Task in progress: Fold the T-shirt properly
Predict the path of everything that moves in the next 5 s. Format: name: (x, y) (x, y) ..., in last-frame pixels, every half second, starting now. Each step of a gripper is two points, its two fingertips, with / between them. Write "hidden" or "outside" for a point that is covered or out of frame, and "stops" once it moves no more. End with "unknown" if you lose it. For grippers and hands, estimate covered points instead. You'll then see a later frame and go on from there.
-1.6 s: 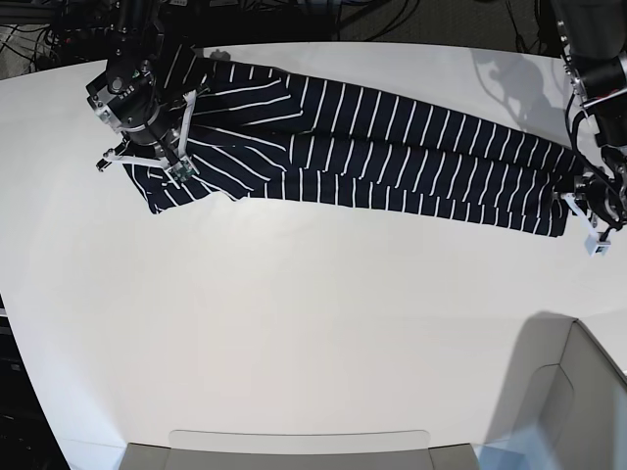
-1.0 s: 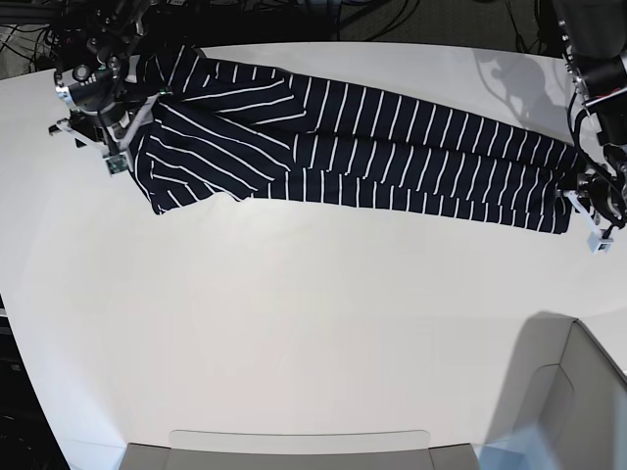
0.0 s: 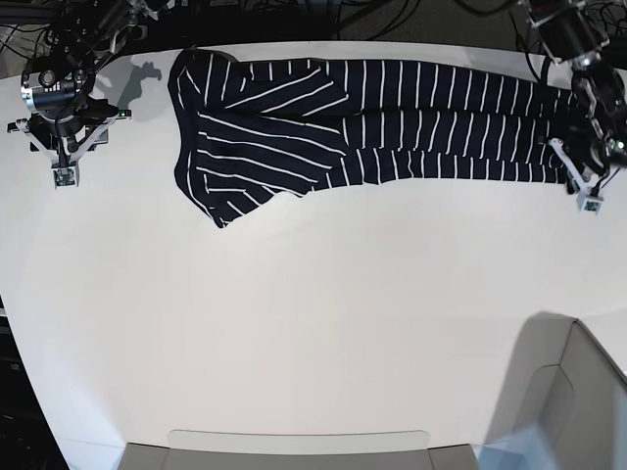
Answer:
navy T-shirt with white stripes: (353, 126) (342, 127) (330, 128) (313, 132) (317, 131) (314, 131) (310, 131) (310, 131) (320, 135) (339, 141) (353, 141)
left gripper: (33, 150)/(96, 149) (40, 156)/(103, 154) (47, 162)/(109, 159) (42, 166)/(105, 160) (45, 167)/(108, 161) (50, 171)/(113, 164) (56, 176)/(118, 166) (61, 179)/(124, 168) (61, 178)/(123, 168) (61, 177)/(123, 168) (64, 171)/(126, 160)
right gripper: (554, 142)/(555, 149) (491, 146)/(494, 152) (429, 149)/(433, 155) (373, 150)/(377, 156) (421, 149)/(425, 155) (400, 141)/(403, 148) (360, 132)/(363, 139) (350, 117)/(353, 133) (383, 123)/(387, 141) (436, 139)/(441, 150) (472, 143)/(477, 151)

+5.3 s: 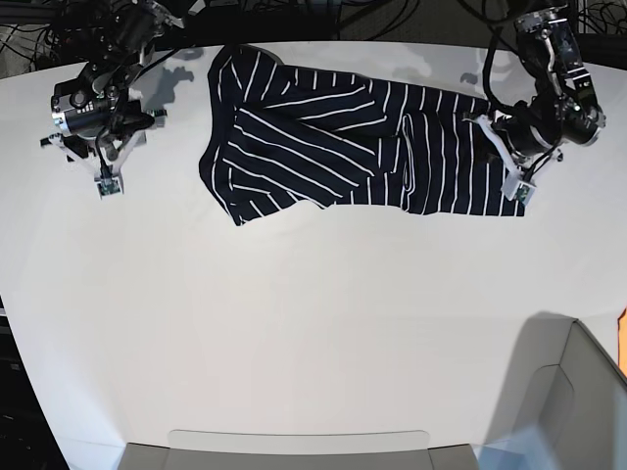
navy T-shirt with white stripes: (353, 141) (353, 141) (353, 141) (355, 141) (362, 141) (330, 148) (294, 160) (283, 187) (288, 198) (309, 200) (312, 201)
left gripper: (71, 162)/(132, 150) (160, 200)/(189, 187) (178, 137)/(204, 131) (235, 127)/(247, 120) (291, 123)/(296, 117) (252, 136)/(256, 130) (206, 161)/(210, 155) (226, 214)/(231, 208) (266, 237)/(273, 233) (318, 221)/(326, 219) (344, 217)/(362, 213)
right gripper: (478, 149)/(483, 157) (476, 146)/(481, 154) (474, 141)/(479, 149) (473, 134)/(478, 142) (473, 132)/(478, 140) (472, 131)/(478, 139) (471, 130)/(477, 136) (471, 126)/(476, 133) (472, 121)/(478, 127) stops

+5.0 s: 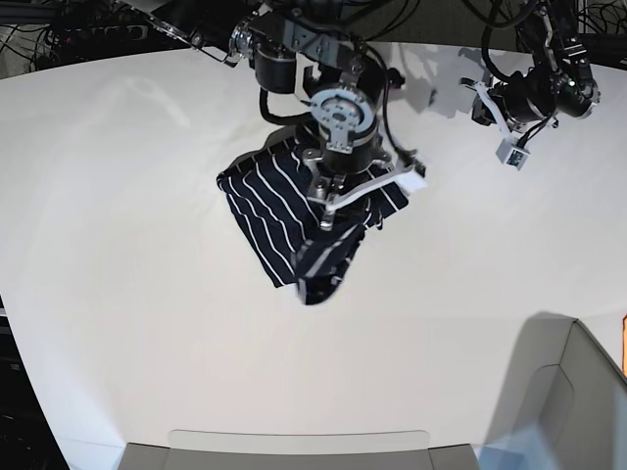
navy T-shirt with white stripes: (312, 201) (324, 190) (324, 190) (324, 190) (328, 198) (345, 234) (350, 245) (350, 247) (386, 250) (401, 250) (418, 251)
left gripper: (344, 217)/(362, 213) (328, 224)/(376, 223) (192, 251)/(235, 257) (163, 247)/(201, 228) (245, 189)/(261, 179) (263, 165)/(277, 150) (175, 179)/(186, 173) (151, 171)/(160, 168) (137, 169)/(146, 167) stops
right gripper: (472, 117)/(478, 123) (472, 117)/(478, 123) (421, 155)/(428, 163) (305, 143)/(311, 155) (321, 150)/(327, 159) (391, 170)/(407, 190) (389, 255)/(399, 262) (367, 254)/(374, 257) (403, 243)/(409, 246) (395, 282)/(402, 285) (398, 265)/(405, 268)

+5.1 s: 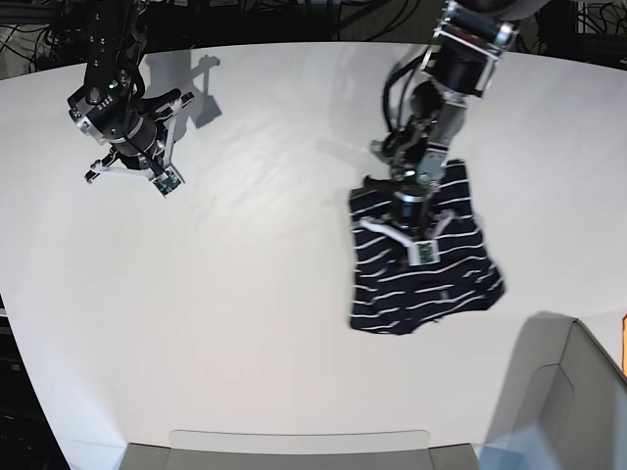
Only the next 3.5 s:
navy T-shirt with white stripes: (421, 251) (502, 233) (511, 223) stops
left gripper: (137, 169)/(146, 167) (148, 169)/(157, 167) (150, 171)/(159, 168) (198, 97)/(208, 94) (191, 55)/(199, 51) outside outside outside
right gripper: (399, 261)/(406, 264) (481, 244)/(488, 246) (534, 235)/(541, 236) (533, 146)/(539, 146) (531, 104)/(538, 104) outside outside outside

